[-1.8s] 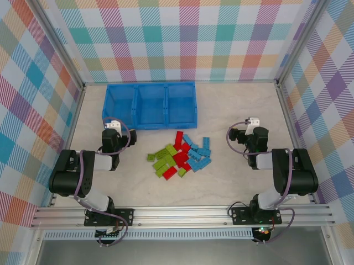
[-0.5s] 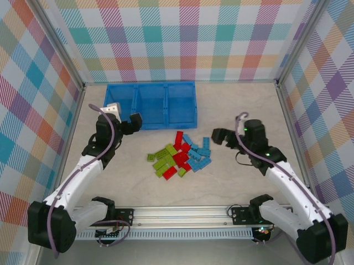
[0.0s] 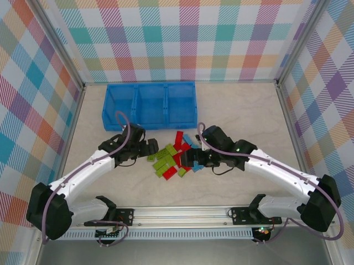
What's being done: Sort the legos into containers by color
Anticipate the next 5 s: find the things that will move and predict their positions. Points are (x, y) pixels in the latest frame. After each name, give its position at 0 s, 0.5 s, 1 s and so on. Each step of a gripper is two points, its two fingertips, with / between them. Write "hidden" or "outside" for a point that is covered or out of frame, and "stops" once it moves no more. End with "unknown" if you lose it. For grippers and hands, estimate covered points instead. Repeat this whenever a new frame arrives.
small green square brick: (151, 157) hidden hidden hidden hidden hidden hidden (121, 115) stops
blue rectangular brick: (188, 140) (188, 140) (188, 140) (188, 140) (188, 140) (188, 140) (188, 140) hidden hidden hidden (185, 114)
robot's left gripper: (136, 150)/(154, 146) (142, 162)/(154, 161) (146, 158)/(153, 158) (140, 142)/(146, 142) (117, 108)/(122, 106) (114, 107)/(124, 102) (132, 126)/(147, 127) (138, 142)/(152, 158) (141, 143)/(154, 159) (138, 141)/(153, 156) (135, 141)/(151, 155)
robot's right gripper: (183, 161)/(200, 161) (186, 164)/(203, 165) (186, 165)/(203, 166) (184, 164)/(201, 165) (183, 161)/(200, 163) (184, 161)/(200, 162) (186, 151)/(204, 147) (184, 140)/(192, 138) (186, 138)/(190, 137) (178, 103)/(182, 102) (176, 107)/(184, 105)

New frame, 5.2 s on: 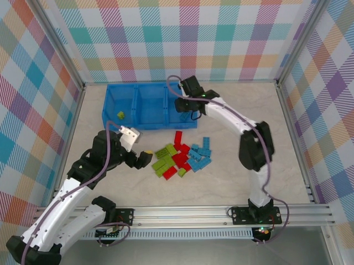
red rectangular brick: (178, 137) (178, 137) hidden hidden hidden hidden (153, 113) stops
blue rectangular brick: (206, 143) (206, 143) (206, 143) (206, 143) (206, 143) (206, 143) (206, 143) (206, 140) (204, 136) (203, 131) hidden
robot's left gripper: (134, 139)/(151, 152) (156, 134)/(176, 138) (173, 135)/(188, 139) (175, 137)/(182, 138) (174, 127)/(180, 127) (145, 98)/(150, 97) (145, 101)/(153, 99) (155, 108)/(165, 114) (150, 140)/(160, 163) (152, 143)/(159, 168) (139, 128)/(156, 148)
robot's right gripper: (178, 106)/(187, 103) (195, 143)/(212, 139) (201, 157)/(218, 154) (202, 158)/(219, 155) (199, 154)/(216, 152) (199, 152)/(216, 151) (202, 152)/(219, 152) (205, 145)/(221, 149) (203, 143)/(210, 145) (200, 128)/(205, 129) (177, 110)/(181, 109)

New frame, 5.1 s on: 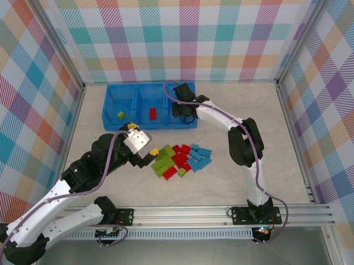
green rectangular brick: (160, 155) (160, 155) (160, 155) hidden (158, 154) (157, 154) hidden hidden (124, 118) stops
robot's left gripper: (139, 128)/(156, 147) (144, 130)/(159, 150) (140, 135)/(160, 147) (146, 149)/(163, 158) (152, 150)/(161, 153) (152, 148)/(158, 150) (114, 108)/(121, 106) (113, 107)/(123, 105) (118, 97)/(131, 94) (140, 133)/(153, 150) (146, 148)/(153, 170)
robot's right gripper: (176, 111)/(180, 110) (175, 111)/(183, 110) (180, 135)/(192, 131) (191, 157)/(205, 152) (191, 156)/(206, 153) (192, 152)/(207, 149) (193, 148)/(208, 146) (196, 149)/(212, 148) (194, 149)/(211, 148) (186, 148)/(195, 142) (182, 150)/(187, 145)

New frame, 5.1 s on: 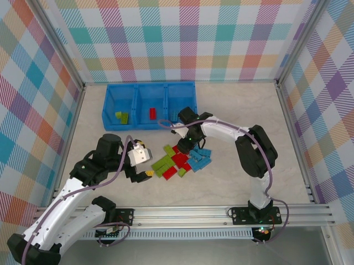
red rectangular brick: (153, 113) (153, 113) (153, 113) hidden (153, 113) (156, 118) (159, 121) stops
red rectangular brick: (183, 156) (183, 155) (184, 154) (160, 130) (148, 116) hidden hidden (157, 109) stops
green rectangular brick: (162, 171) (162, 171) (162, 171) (162, 171) (162, 171) (162, 171) (162, 171) (162, 171) (162, 171) (158, 164) (157, 162)
robot's left gripper: (146, 149)/(153, 171) (147, 150)/(153, 172) (147, 150)/(153, 172) (141, 141)/(151, 163) (119, 129)/(137, 144) (116, 126)/(136, 140) (118, 124)/(139, 134) (136, 147)/(153, 148) (147, 166)/(162, 169) (151, 160)/(162, 161) (141, 156)/(154, 156)
robot's right gripper: (182, 150)/(187, 145) (182, 153)/(188, 146) (182, 150)/(186, 145) (164, 125)/(168, 122) (144, 102)/(149, 98) (144, 100)/(151, 95) (161, 120)/(171, 107) (192, 155)/(206, 140) (192, 165)/(207, 153) stops

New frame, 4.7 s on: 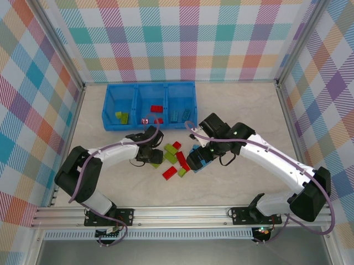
robot's left gripper: (146, 158)/(158, 159) (146, 153)/(159, 154) (143, 153)/(155, 153) (142, 153)/(155, 152) (141, 149)/(157, 146) (142, 150)/(153, 147) (123, 129)/(134, 123) (109, 108)/(120, 99) (115, 104)/(130, 94) (149, 141)/(159, 162) (154, 147)/(159, 171)
robot's right gripper: (190, 164)/(206, 152) (190, 164)/(206, 152) (191, 163)/(206, 152) (190, 164)/(205, 153) (186, 164)/(201, 153) (186, 164)/(201, 153) (183, 160)/(199, 150) (186, 158)/(202, 148) (198, 145)/(217, 141) (193, 142)/(209, 142) (190, 143)/(200, 144)

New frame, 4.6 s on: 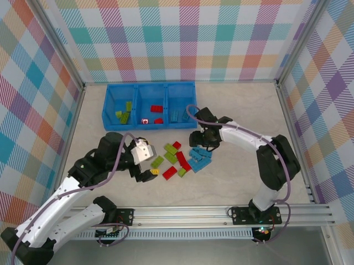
small blue square brick: (196, 148) hidden hidden hidden hidden hidden (178, 103) stops
robot's left gripper: (151, 147)/(159, 169) (154, 148)/(159, 171) (155, 148)/(160, 171) (151, 143)/(160, 164) (146, 140)/(159, 158) (144, 137)/(162, 144) (146, 158)/(162, 164) (153, 160)/(160, 163) (154, 154)/(159, 155) (115, 103)/(120, 102) (116, 101)/(126, 98)
robot's right gripper: (193, 143)/(207, 144) (191, 145)/(200, 146) (194, 144)/(199, 145) (171, 99)/(176, 99) (174, 105)/(182, 104) (175, 109)/(191, 106) (186, 142)/(201, 139) (186, 146)/(202, 144) stops

